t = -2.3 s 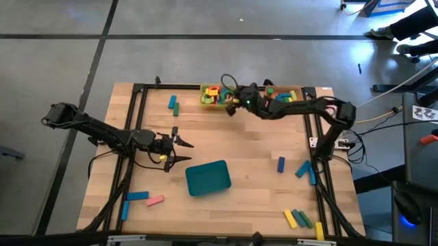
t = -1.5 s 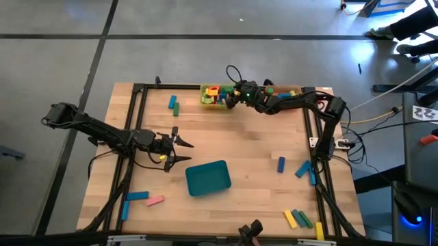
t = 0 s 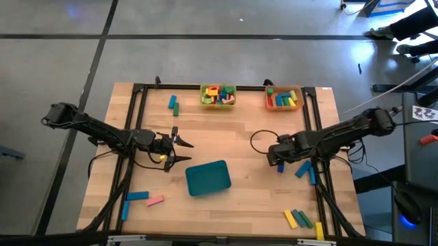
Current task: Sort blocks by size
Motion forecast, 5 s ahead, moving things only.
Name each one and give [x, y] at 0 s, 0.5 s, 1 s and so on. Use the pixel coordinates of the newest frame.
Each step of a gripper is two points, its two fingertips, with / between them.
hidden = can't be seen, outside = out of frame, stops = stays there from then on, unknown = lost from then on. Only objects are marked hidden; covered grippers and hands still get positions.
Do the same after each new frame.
dark blue block: [281, 165] [281, 165] hidden hidden hidden [221, 167] [215, 181] [214, 182] stops
robot's right gripper: [278, 162]/[287, 160] [276, 165]/[285, 163] [276, 164]/[283, 163] [277, 163]/[279, 162] [245, 161]/[247, 159] [221, 167]/[222, 164] [220, 173]/[220, 171] [225, 174]/[225, 167] [256, 168]/[260, 159] [288, 171]/[291, 166] [302, 171]/[303, 170]

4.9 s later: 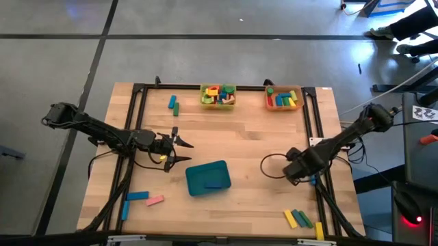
robot's right gripper: [300, 171]/[302, 169] [296, 173]/[297, 172] [279, 165]/[280, 164] [272, 161]/[273, 160] [269, 158]/[269, 157] [283, 167]/[284, 156] [285, 169]/[284, 158] [282, 169]/[281, 159] [280, 166]/[285, 157] [288, 172]/[297, 167] [286, 174]/[290, 172]

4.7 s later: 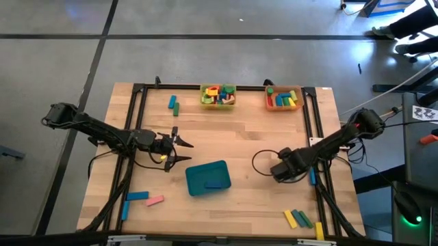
blue block: hidden hidden hidden [228, 169] [214, 175] [207, 178] stops
robot's left gripper: [194, 148]/[192, 158] [194, 148]/[192, 158] [194, 148]/[192, 158] [194, 149]/[192, 159] [195, 149]/[193, 159] [190, 147]/[189, 157] [160, 143]/[164, 150] [155, 142]/[159, 149] [158, 149]/[159, 152] [178, 154]/[178, 156] [199, 169]/[199, 171]
robot's right gripper: [288, 174]/[296, 169] [286, 172]/[288, 171] [256, 169]/[257, 166] [225, 172]/[226, 169] [211, 176]/[211, 173] [214, 177]/[214, 168] [236, 181]/[237, 169] [247, 182]/[251, 173] [246, 180]/[250, 171] [246, 179]/[250, 170] [244, 176]/[249, 168]

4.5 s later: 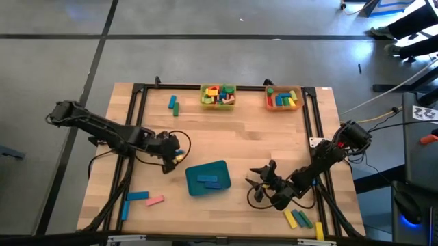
blue block: [177, 152] hidden hidden hidden hidden [194, 173] stops
pink block: [155, 200] [155, 200] [155, 200] [155, 200] [155, 200] [155, 200] hidden hidden [155, 200] [155, 200] [169, 194]
robot's left gripper: [178, 154]/[178, 156] [199, 169]/[199, 171] [204, 175]/[204, 178] [201, 173]/[201, 175] [202, 172]/[201, 179] [189, 173]/[186, 183] [164, 192]/[162, 201] [157, 193]/[158, 201] [158, 195]/[160, 204] [160, 196]/[160, 200] [169, 192]/[168, 196]

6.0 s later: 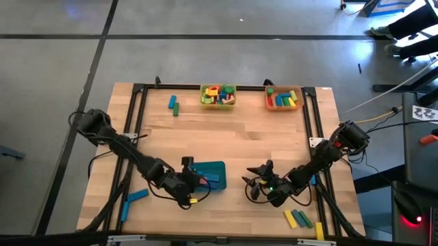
blue block: [138, 195] [138, 195] [138, 195] hidden hidden hidden hidden hidden hidden [176, 182] [186, 181]
robot's left gripper: [202, 178]/[202, 183] [203, 178]/[202, 184] [188, 177]/[187, 188] [149, 185]/[150, 195] [143, 190]/[144, 199] [143, 191]/[145, 200] [140, 188]/[143, 197] [142, 187]/[143, 193] [145, 189]/[146, 194] [167, 182]/[167, 188] [197, 178]/[197, 184]

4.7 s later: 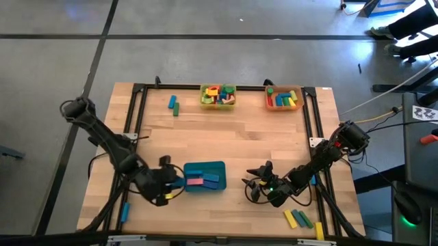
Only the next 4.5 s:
blue block: [176, 182] [193, 180] [197, 174] [195, 171] stops
blue block: [125, 213] [125, 213] [125, 213] [125, 213] hidden hidden hidden [158, 197] hidden hidden
robot's left gripper: [181, 180]/[181, 186] [202, 178]/[201, 184] [204, 174]/[203, 183] [170, 182]/[169, 191] [133, 210]/[133, 211] [122, 217]/[122, 217] [145, 207]/[145, 207] [154, 197]/[154, 201] [161, 191]/[158, 200] [164, 194]/[163, 197]

